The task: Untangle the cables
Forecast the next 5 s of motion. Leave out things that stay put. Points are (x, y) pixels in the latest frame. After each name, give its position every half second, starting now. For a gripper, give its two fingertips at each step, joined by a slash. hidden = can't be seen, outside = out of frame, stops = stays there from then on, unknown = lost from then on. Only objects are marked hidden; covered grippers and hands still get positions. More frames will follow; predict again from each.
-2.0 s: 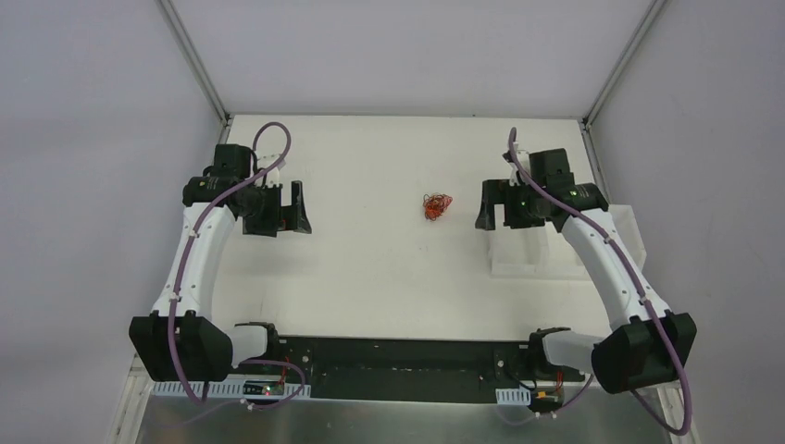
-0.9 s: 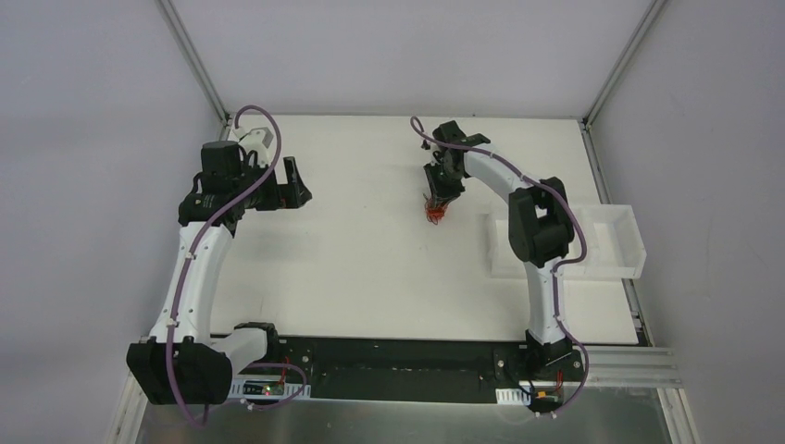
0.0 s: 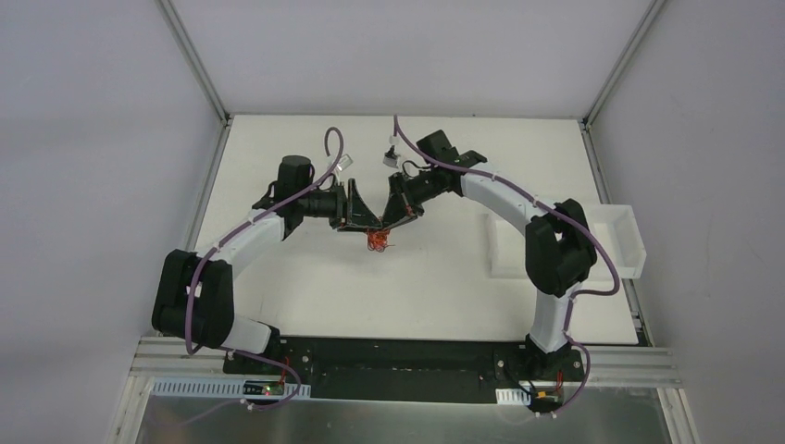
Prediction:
tangled cable bundle: (379, 240) (375, 244) (358, 240) (339, 239) (310, 243) (278, 254) (277, 239) (306, 223) (310, 242) stops
dark brown cable: (379, 238) (378, 241) (378, 233) (392, 224) (405, 215) (449, 207) (458, 205) (427, 229) (413, 259) stops
orange cable: (379, 240) (379, 243) (382, 233) (400, 224) (419, 208) (461, 188) (461, 179) (416, 203) (415, 218) stops
thin pink cable: (379, 240) (375, 244) (358, 240) (339, 239) (310, 243) (278, 254) (277, 239) (305, 223) (308, 242) stops
robot's left gripper: (374, 225)/(382, 222) (371, 231)/(371, 231) (335, 234)/(335, 233) (309, 243)/(310, 242) (279, 247)/(280, 246) (236, 258)/(237, 257) (261, 231)/(262, 231) (280, 211)/(293, 206) (308, 221)/(322, 217) (317, 228)/(335, 223) (297, 223)/(317, 216)
robot's right gripper: (379, 230)/(379, 230) (384, 235)/(384, 235) (429, 222)/(429, 222) (472, 209)/(472, 209) (488, 188)/(488, 188) (522, 163)/(522, 163) (477, 160)/(477, 160) (433, 188)/(446, 191) (437, 223)/(455, 222) (406, 260)/(426, 249) (393, 257)/(418, 247)

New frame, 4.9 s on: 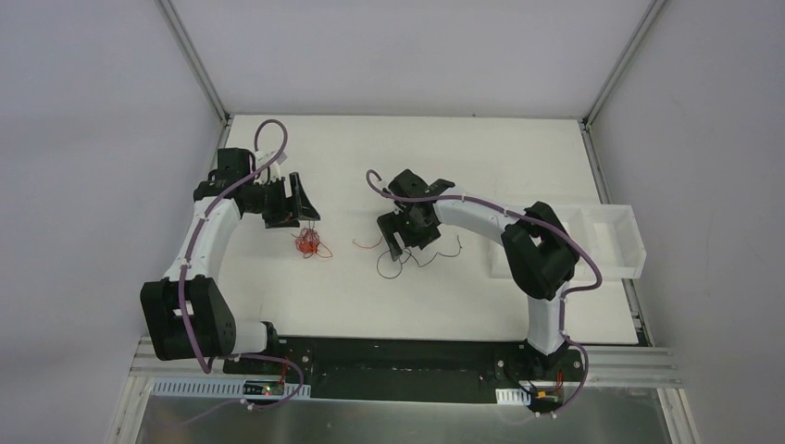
dark brown cable: (413, 259) (415, 260) (428, 242) (467, 174) (573, 151) (622, 174) (622, 200) (616, 220) (610, 233) (610, 237) (611, 241)
robot's right gripper: (394, 258)/(419, 247) (405, 259)/(408, 258) (420, 219)/(420, 219) (499, 126)/(499, 126) (611, 112)/(611, 112) (672, 143)/(672, 143) (676, 169)/(676, 169) (663, 198)/(663, 198) (623, 222)/(623, 222) (640, 220)/(640, 220) (626, 226)/(635, 225)

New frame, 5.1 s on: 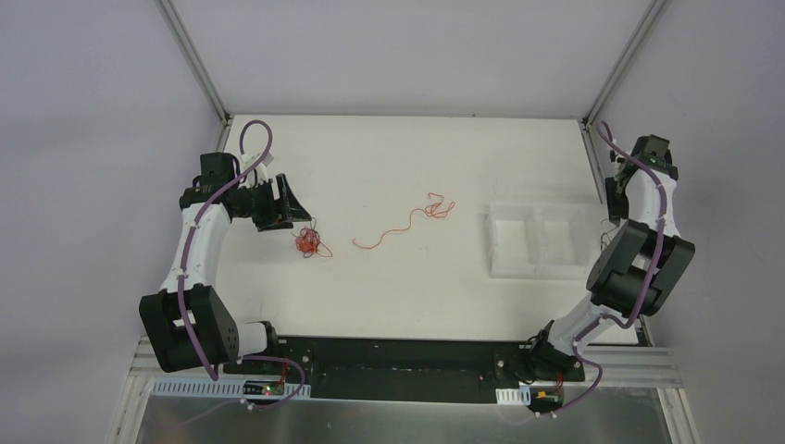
orange cable: (415, 218) (415, 218) (415, 218) (422, 211) (441, 192) (494, 188) (582, 215) (602, 238) (588, 236) (567, 228) (562, 233)
robot's right gripper: (618, 223)/(634, 222) (497, 184)/(526, 178) (421, 206)/(452, 198) (418, 214)/(445, 207) (428, 211)/(428, 211) (502, 164)/(502, 164) (606, 221)/(606, 221) (632, 239)/(632, 239) (598, 228)/(598, 228) (569, 220)/(569, 220) (560, 220)/(569, 230)

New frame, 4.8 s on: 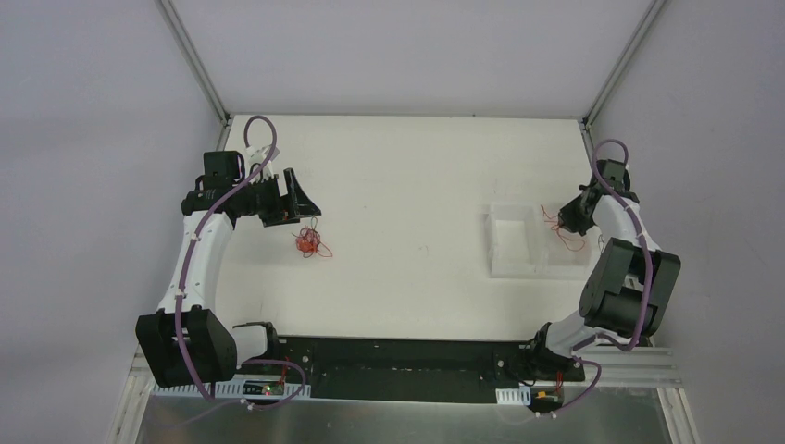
tangled cable bundle: (310, 242) (310, 242) (310, 242) (327, 235) (362, 228) (358, 226) (352, 227) (360, 229) (389, 214) (409, 209) (405, 205)
thin pink cable: (308, 242) (308, 242) (308, 242) (325, 235) (360, 228) (357, 227) (351, 228) (360, 230) (388, 214) (406, 207) (404, 204)
robot's left gripper: (300, 217)/(320, 211) (297, 217)/(320, 212) (291, 233)/(314, 228) (320, 243)/(321, 242) (360, 227)/(361, 227) (362, 229)/(362, 228) (364, 230)/(364, 230) (375, 223)/(376, 223) (373, 194)/(373, 194) (328, 139)/(328, 139) (294, 142)/(295, 142)
robot's right gripper: (561, 223)/(563, 224) (565, 204)/(588, 225) (503, 197)/(531, 211) (427, 216)/(449, 221) (380, 233)/(401, 233) (365, 231)/(383, 230) (352, 224)/(370, 225) (351, 220)/(362, 222) (394, 214)/(394, 214) (423, 210)/(423, 210) (418, 202)/(418, 202)

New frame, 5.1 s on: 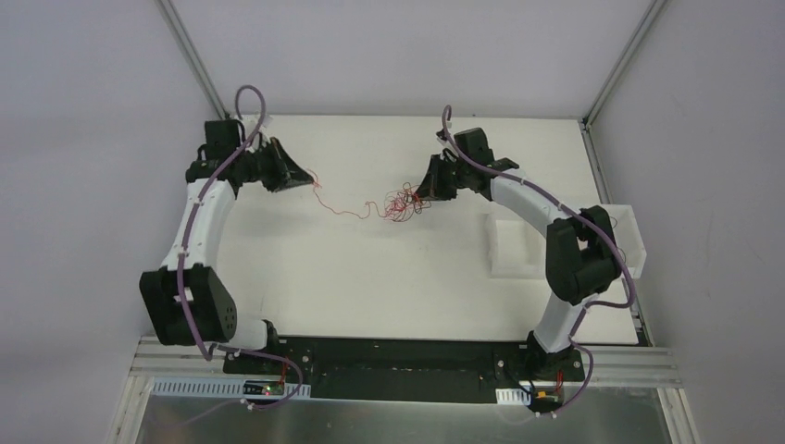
tangled cable bundle: (402, 204) (399, 203) (393, 204) (390, 218) (388, 220) (396, 216) (416, 226) (422, 233) stops
thin pink cable: (402, 204) (397, 195) (389, 198) (386, 213) (384, 215) (381, 199) (350, 152) (284, 96) (352, 167) (366, 201) (384, 220)
robot's left gripper: (313, 178)/(314, 178) (325, 213)/(337, 214) (359, 207)/(364, 218) (372, 206)/(375, 216) (374, 211)/(375, 213) (357, 175)/(357, 176) (304, 99)/(305, 100) (254, 32)/(256, 32) (326, 117)/(327, 117) (379, 171)/(380, 171) (384, 177)/(385, 177)
robot's right gripper: (414, 197)/(414, 197) (405, 182)/(405, 182) (394, 186)/(394, 186) (390, 198)/(390, 198) (388, 202)/(388, 202) (410, 200)/(411, 200) (424, 210)/(425, 210) (428, 220)/(437, 221) (429, 172)/(456, 162) (402, 193)/(423, 170) (371, 195)/(385, 183)

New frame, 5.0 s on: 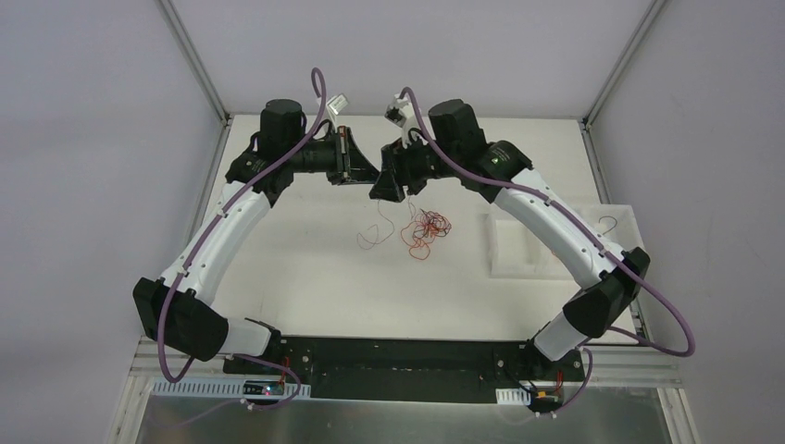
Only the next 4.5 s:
tangled cable bundle: (424, 232) (424, 232) (424, 232) (424, 232) (424, 232) (424, 232) (424, 232) (424, 232) (421, 229) (409, 240)
thin pink cable: (385, 222) (421, 216) (503, 187) (534, 201) (519, 224) (518, 233) stops
robot's left gripper: (384, 177)/(385, 177) (381, 175)/(387, 173) (359, 162)/(377, 161) (358, 166)/(377, 166) (358, 171)/(377, 171) (357, 174)/(376, 175) (357, 186)/(376, 186) (372, 216)/(389, 210) (375, 221)/(388, 216) (365, 198)/(375, 211)
robot's right gripper: (371, 194)/(383, 184) (389, 193)/(389, 193) (513, 154)/(513, 154) (535, 168)/(535, 168) (521, 193)/(521, 193) (515, 212)/(521, 213) (496, 196)/(517, 195) (439, 214)/(455, 211) (435, 222)/(435, 222) (407, 228)/(407, 228)

